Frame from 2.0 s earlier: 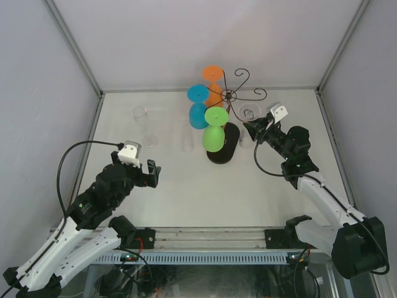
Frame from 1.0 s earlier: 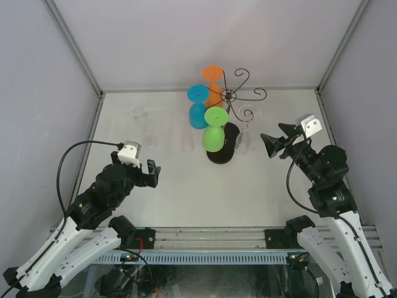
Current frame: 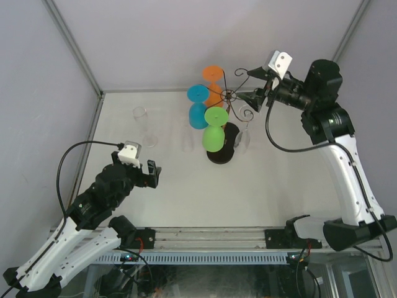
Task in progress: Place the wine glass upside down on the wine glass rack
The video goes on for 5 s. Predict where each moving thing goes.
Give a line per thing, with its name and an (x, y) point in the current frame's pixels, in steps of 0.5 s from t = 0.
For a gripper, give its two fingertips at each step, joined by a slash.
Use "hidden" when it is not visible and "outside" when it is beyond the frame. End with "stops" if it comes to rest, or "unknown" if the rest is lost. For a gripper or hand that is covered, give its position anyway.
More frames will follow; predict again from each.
wire wine glass rack: (228, 120) (228, 120) (228, 120) (227, 120) (225, 118) (223, 116) (223, 110) (224, 105) (226, 101) (228, 98) (222, 102)
green wine glass: (215, 130) (215, 130) (215, 130) (212, 128) (207, 125) (201, 121) (200, 108) (200, 96) (204, 88) (208, 81) (196, 88)
blue wine glass: (198, 107) (198, 107) (198, 107) (197, 105) (196, 102) (195, 98) (204, 86) (212, 77) (218, 72) (223, 67) (211, 72)
orange wine glass: (213, 88) (213, 88) (213, 88) (214, 87) (214, 86) (215, 84) (227, 82) (238, 79) (245, 78) (252, 76) (239, 74)
clear wine glass: (245, 130) (246, 131) (247, 132) (243, 132) (237, 132) (231, 132) (223, 125) (219, 119) (219, 112) (220, 104) (207, 110)
robot's right gripper: (237, 92)/(247, 73) (227, 92)/(231, 76) (226, 101)/(230, 85) (223, 103)/(227, 89) (220, 101)/(224, 90) (219, 97)/(226, 87) (219, 91)/(229, 83) (227, 83)/(240, 80) (237, 74)/(249, 76) (230, 73)/(243, 74) (220, 75)/(227, 76)

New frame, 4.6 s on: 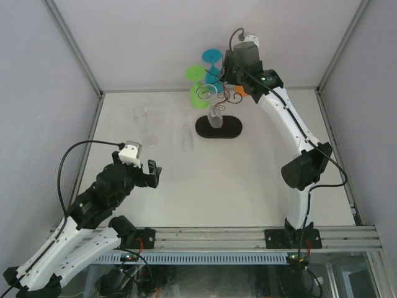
green wine glass: (198, 87) (195, 88) (191, 89) stops
orange wine glass: (243, 74) (238, 74) (233, 74) stops
clear wine glass: (212, 107) (205, 111) (200, 114) stops
clear champagne flute: (144, 126) (144, 126) (144, 126) (144, 126) (144, 126) (144, 126) (144, 126) (144, 126) (144, 126) (144, 121) (161, 141)
robot's left gripper: (138, 162)/(160, 168) (139, 162)/(161, 168) (139, 162)/(161, 168) (138, 162)/(160, 168) (132, 161)/(155, 164) (122, 144)/(145, 141) (132, 133)/(154, 132) (130, 122)/(151, 120) (134, 118)/(148, 117) (131, 113)/(145, 111) (144, 134)/(158, 136)
robot's right gripper: (222, 74)/(233, 76) (219, 75)/(226, 77) (213, 75)/(226, 78) (212, 65)/(236, 67) (247, 95)/(269, 91) (240, 148)/(259, 143) (240, 158)/(258, 152) (240, 160)/(258, 154) (239, 161)/(258, 155) (239, 160)/(258, 155) (230, 164)/(244, 163)

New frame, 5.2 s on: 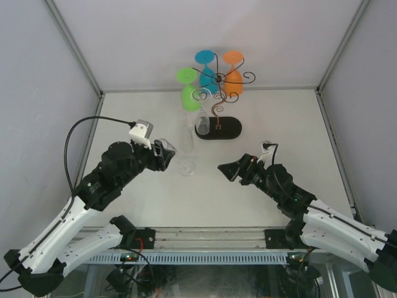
clear champagne flute: (173, 156) (185, 159) (193, 161) (194, 160) (194, 159) (198, 160) (209, 165) (210, 176) (205, 189) (203, 197) (201, 205)
robot's left gripper: (161, 147)/(174, 151) (179, 154)/(191, 159) (180, 152)/(192, 158) (181, 152)/(193, 157) (179, 152)/(190, 158) (174, 151)/(190, 161) (158, 149)/(177, 162) (159, 149)/(177, 167) (180, 154)/(188, 180) (200, 166)/(199, 188) (206, 178)/(204, 190)
robot's right gripper: (219, 167)/(231, 168) (214, 170)/(223, 172) (214, 170)/(221, 172) (212, 173)/(215, 174) (214, 170)/(214, 170) (223, 167)/(224, 167) (242, 163)/(243, 162) (234, 164)/(235, 163) (214, 173)/(214, 172) (208, 180)/(208, 180) (207, 184)/(207, 183)

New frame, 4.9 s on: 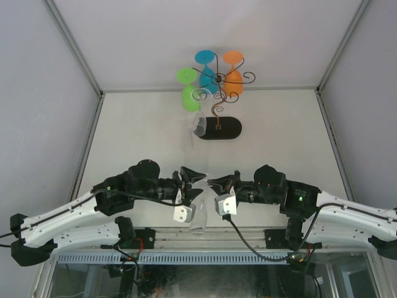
clear champagne flute: (201, 205) (203, 204) (205, 201) (204, 191) (205, 183) (207, 183) (208, 183) (209, 179) (225, 163) (243, 146) (253, 126)
robot's left gripper: (206, 177)/(203, 190) (205, 185)/(205, 185) (203, 182)/(203, 182) (199, 173)/(199, 173) (196, 166)/(196, 166) (196, 164)/(196, 164) (196, 164)/(196, 164) (193, 154)/(196, 168) (166, 138)/(184, 158) (159, 152)/(179, 163) (159, 164)/(180, 172)
robot's right gripper: (207, 184)/(207, 183) (207, 185)/(207, 184) (210, 188)/(209, 180) (220, 189)/(225, 165) (217, 187)/(229, 165) (202, 180)/(213, 165) (199, 178)/(204, 171) (203, 173)/(203, 172) (214, 168)/(215, 167) (239, 140)/(240, 139) (252, 119)/(253, 118)

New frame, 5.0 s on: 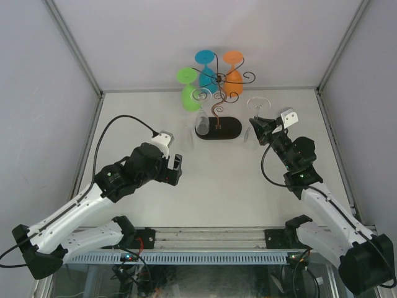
clear champagne flute: (254, 124) (259, 106) (261, 89) (256, 88) (250, 87) (245, 87) (242, 89) (244, 91) (249, 92) stops
robot's left gripper: (159, 164)/(180, 172) (143, 159)/(166, 167) (135, 162)/(158, 168) (136, 162)/(159, 168) stops
robot's right gripper: (252, 118)/(253, 117) (259, 100)/(260, 100) (261, 83)/(262, 82) (253, 79)/(254, 78) (246, 80)/(247, 79) (241, 82)/(242, 81) (237, 86)/(238, 85) (239, 89)/(240, 88) (247, 87)/(247, 86) (250, 86)/(250, 85) (247, 85)/(249, 83)

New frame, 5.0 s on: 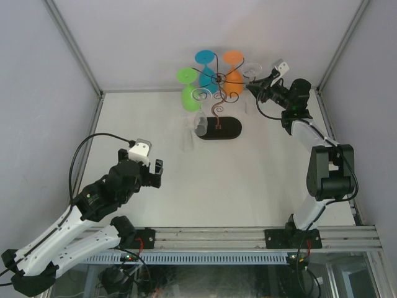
robot's left gripper: (139, 162)/(162, 169) (139, 162)/(162, 169) (137, 162)/(160, 168) (134, 161)/(158, 165) (148, 155)/(171, 156) (159, 151)/(180, 150) (168, 153)/(187, 150) (172, 140)/(190, 136) (177, 139)/(193, 135) (180, 138)/(194, 135) (180, 139)/(195, 136)
robot's right gripper: (247, 85)/(249, 83) (245, 87)/(249, 83) (242, 93)/(258, 81) (255, 105)/(276, 98) (268, 122)/(288, 124) (264, 143)/(283, 145) (262, 146)/(280, 148) (261, 147)/(279, 149) stops

